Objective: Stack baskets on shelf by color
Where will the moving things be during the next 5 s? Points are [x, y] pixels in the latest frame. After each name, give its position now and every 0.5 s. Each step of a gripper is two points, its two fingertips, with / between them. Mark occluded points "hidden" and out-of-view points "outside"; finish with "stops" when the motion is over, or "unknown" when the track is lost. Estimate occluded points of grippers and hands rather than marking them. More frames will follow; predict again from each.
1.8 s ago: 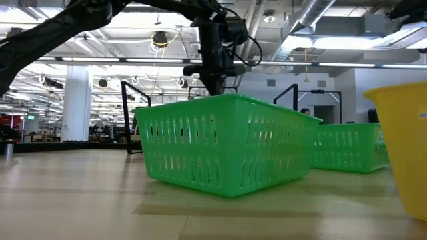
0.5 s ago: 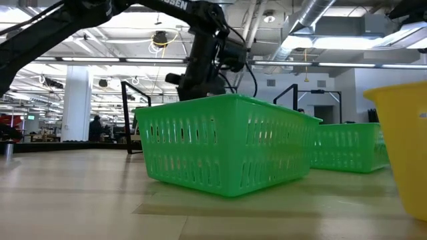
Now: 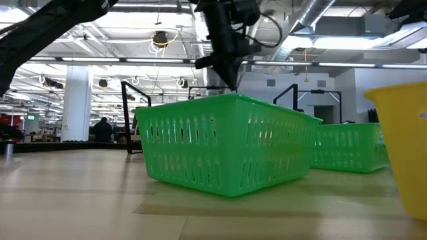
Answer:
robot's left gripper: [233, 90]/[233, 90] [241, 117]/[242, 117] [214, 123]/[214, 123] [208, 123]/[208, 123] [217, 115]/[217, 115] [218, 92]/[218, 92] [202, 116]/[202, 116] [201, 110]/[201, 110] [191, 36]/[191, 36] outside [157, 43]/[157, 43]
robot's right gripper: [391, 15]/[390, 16] [391, 15]/[390, 16] [391, 15]/[391, 16] [391, 15]/[391, 16] [391, 15]/[391, 16] [396, 21]/[396, 22] [395, 21]/[395, 22] [395, 21]/[395, 22] [392, 23]/[392, 23] [398, 59]/[398, 59] [404, 59]/[404, 59]

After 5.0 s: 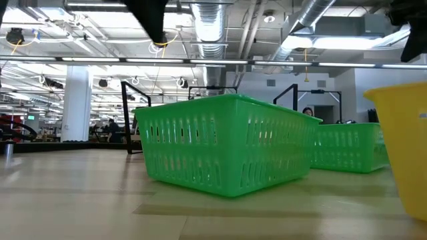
small green basket: hidden hidden hidden hidden hidden hidden hidden hidden hidden [336, 50] [257, 31]
robot's left gripper: [157, 43]/[157, 43] [123, 93]/[123, 93] [122, 87]/[122, 87] [122, 88]/[122, 87] [122, 88]/[122, 88] [121, 88]/[121, 88] [121, 88]/[121, 88] [119, 88]/[119, 88] [120, 88]/[120, 88] [121, 88]/[121, 88] [126, 90]/[126, 90]
robot's right gripper: [404, 59]/[404, 59] [398, 66]/[399, 66] [395, 86]/[396, 86] [364, 99]/[381, 101] [354, 121]/[374, 124] [350, 131]/[370, 135] [353, 138]/[372, 142] [367, 146]/[372, 147] [347, 122]/[348, 122] [352, 46]/[352, 46] [265, 24]/[266, 24]

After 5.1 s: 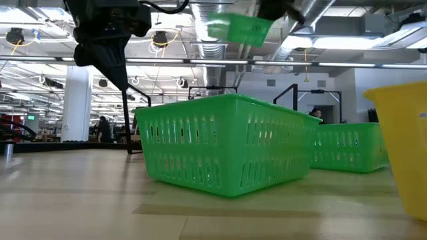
small green basket: [240, 29] [227, 83] [218, 100] hidden hidden hidden hidden hidden hidden hidden hidden
robot's left gripper: [125, 90]/[125, 90] [123, 90]/[123, 90] [124, 90]/[124, 90] [124, 89]/[124, 89] [124, 88]/[124, 88] [124, 88]/[124, 88] [128, 86]/[128, 86] [130, 85]/[130, 85] [133, 86]/[133, 86] [127, 85]/[127, 85] [128, 85]/[128, 85]
robot's right gripper: [253, 31]/[253, 31] [238, 80]/[238, 80] [229, 96]/[229, 96] [235, 102]/[235, 102] [231, 119]/[231, 119] [227, 120]/[230, 121] [226, 95]/[235, 99] [294, 44]/[303, 50] [400, 12]/[417, 16] outside outside

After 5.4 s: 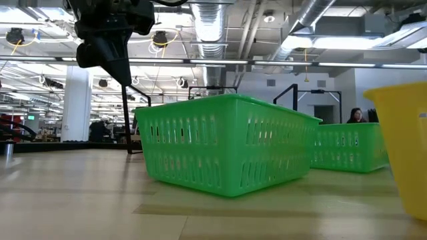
small yellow basket: hidden hidden hidden hidden hidden hidden [368, 45] [322, 66] [276, 86] [253, 99] [259, 106]
robot's left gripper: [128, 85]/[128, 85] [128, 85]/[128, 85] [128, 85]/[128, 85] [128, 85]/[128, 85] [128, 85]/[128, 85] [127, 85]/[127, 85] [126, 84]/[126, 84] [129, 83]/[129, 83] [136, 82]/[136, 82] stops
robot's right gripper: outside outside outside outside outside outside outside outside [248, 74]/[248, 74] [260, 90]/[260, 90] [266, 101]/[266, 101]

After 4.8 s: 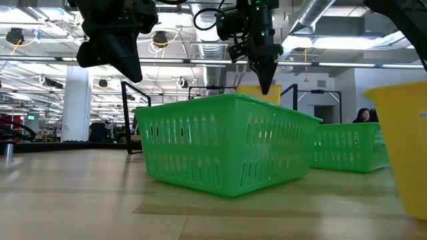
small yellow basket: [258, 101] [260, 114] hidden hidden hidden hidden hidden hidden hidden hidden hidden
robot's right gripper: [267, 94]/[267, 94] [267, 110]/[267, 110] [267, 115]/[266, 115] [270, 112]/[267, 111] [254, 64]/[256, 66] [257, 30]/[261, 36] [372, 39]/[381, 43] outside outside outside outside

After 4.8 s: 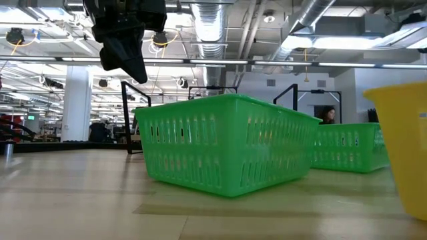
large yellow basket: [411, 150] [411, 150] [411, 150] [411, 150] [411, 150] [417, 124] [412, 131] [402, 148] [397, 148] [392, 147] [392, 147]
robot's left gripper: [144, 82]/[144, 82] [144, 82]/[144, 82] [148, 80]/[148, 80] [151, 78]/[151, 78] [154, 80]/[154, 80] stops

